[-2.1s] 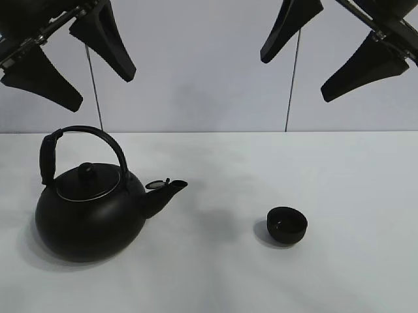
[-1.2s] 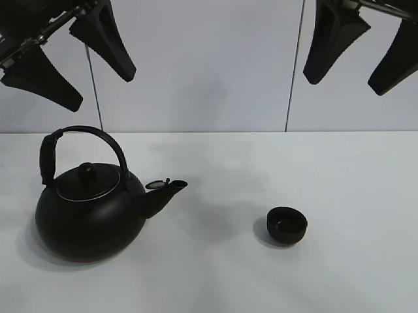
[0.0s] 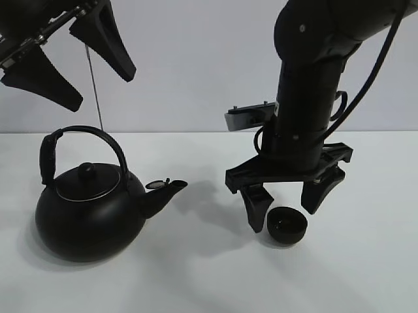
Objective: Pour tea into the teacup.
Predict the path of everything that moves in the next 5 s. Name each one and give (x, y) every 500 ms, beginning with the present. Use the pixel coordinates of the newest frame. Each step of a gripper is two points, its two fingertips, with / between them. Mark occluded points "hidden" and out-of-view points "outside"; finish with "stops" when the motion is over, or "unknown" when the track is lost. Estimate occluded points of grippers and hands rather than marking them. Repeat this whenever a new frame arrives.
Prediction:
small black teacup: (287, 226) (284, 227) (278, 192) (242, 185) (229, 206) (226, 211) (225, 210) (221, 214) (216, 218) stops
right gripper: (257, 231)/(310, 212) (266, 247)/(305, 233) (259, 211)/(298, 202) (221, 201)/(261, 197) (210, 222)/(250, 219) (206, 226)/(246, 223) (205, 226)/(244, 223) (202, 230)/(241, 227) (197, 234)/(236, 230) (191, 226)/(235, 221) (215, 195)/(263, 192)

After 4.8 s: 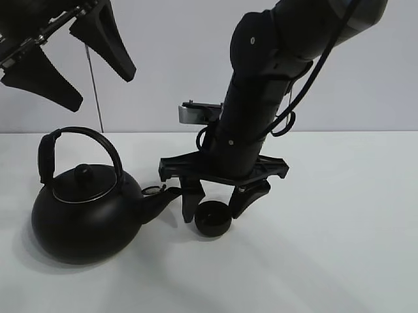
left gripper: (78, 106)/(131, 77) (78, 106)/(131, 77) (78, 106)/(131, 76) (79, 105)/(132, 76) (79, 105)/(132, 76) (79, 105)/(132, 76) (79, 105)/(132, 75) (82, 95)/(133, 67) (49, 94)/(106, 79) (11, 85)/(53, 74) (0, 90)/(20, 81)
right gripper: (187, 221)/(234, 217) (255, 155)/(305, 155) (324, 88)/(375, 94) (372, 79)/(409, 89) (406, 106)/(417, 123) (376, 91)/(417, 114) (351, 111)/(406, 136) (340, 116)/(399, 142) (338, 112)/(397, 138) stops

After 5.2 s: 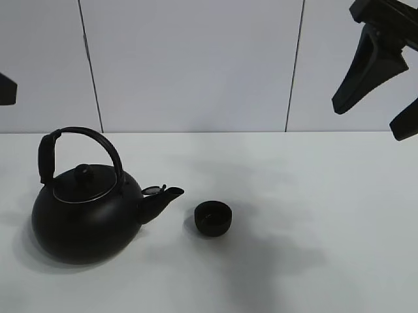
black teapot: (91, 207) (91, 207) (91, 207) (91, 207) (91, 207) (91, 207) (90, 206) (96, 200) (113, 188) (130, 176) (130, 169)
left gripper: (0, 101)/(15, 95) (0, 122)/(26, 127) (1, 138)/(36, 147) (10, 147)/(66, 162) (35, 148)/(80, 162) (53, 152)/(77, 174) (65, 155)/(74, 182) (69, 150)/(79, 175) (86, 136)/(97, 159) (103, 123)/(114, 143) (103, 118)/(115, 132)
right gripper: (338, 110)/(395, 136) (336, 107)/(394, 133) (336, 105)/(393, 130) (335, 103)/(392, 129) (335, 102)/(392, 128) stops

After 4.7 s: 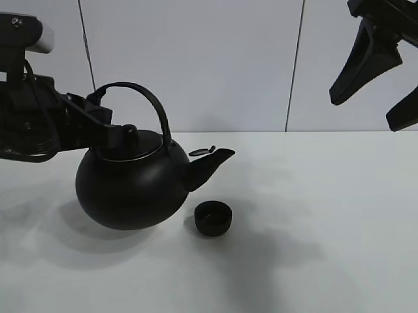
black teapot: (137, 171) (125, 168) (124, 164) (135, 156) (146, 162) (140, 167) (132, 175) (122, 184) (130, 175) (131, 173) (127, 174)
left gripper: (110, 117)/(122, 136) (98, 120)/(110, 129) (96, 116)/(109, 125) (103, 106)/(118, 120) (117, 112)/(132, 129) (118, 116)/(133, 143) (117, 123)/(131, 152) (108, 130)/(124, 159) (115, 122)/(132, 148) (120, 120)/(134, 151) (120, 120)/(128, 156)
right gripper: (334, 100)/(391, 127) (334, 99)/(390, 125) (333, 98)/(390, 123) (333, 96)/(389, 121) (333, 95)/(389, 120) stops

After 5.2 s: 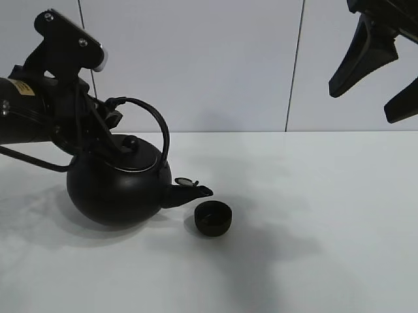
black teapot: (125, 174) (123, 175) (121, 181) (126, 178) (126, 175) (110, 177) (96, 180) (97, 184) (97, 191) (98, 197) (98, 201)
left gripper: (120, 120)/(126, 157) (120, 120)/(124, 160) (120, 125)/(122, 166) (120, 123)/(127, 158) (109, 123)/(126, 148) (85, 127)/(105, 150) (64, 131)/(87, 152) (65, 136)/(89, 156) (66, 142)/(89, 163) (67, 148)/(89, 169) (58, 151)/(83, 172)

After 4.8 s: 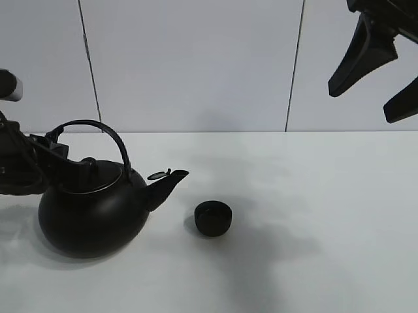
left gripper: (67, 152)/(89, 173) (45, 150)/(73, 169) (22, 148)/(57, 165) (24, 128)/(61, 145) (43, 96)/(77, 115) (62, 65)/(94, 86) (71, 71)/(104, 79) (79, 86)/(112, 78) (92, 90)/(126, 71) (109, 85)/(144, 60) (121, 82)/(156, 53)

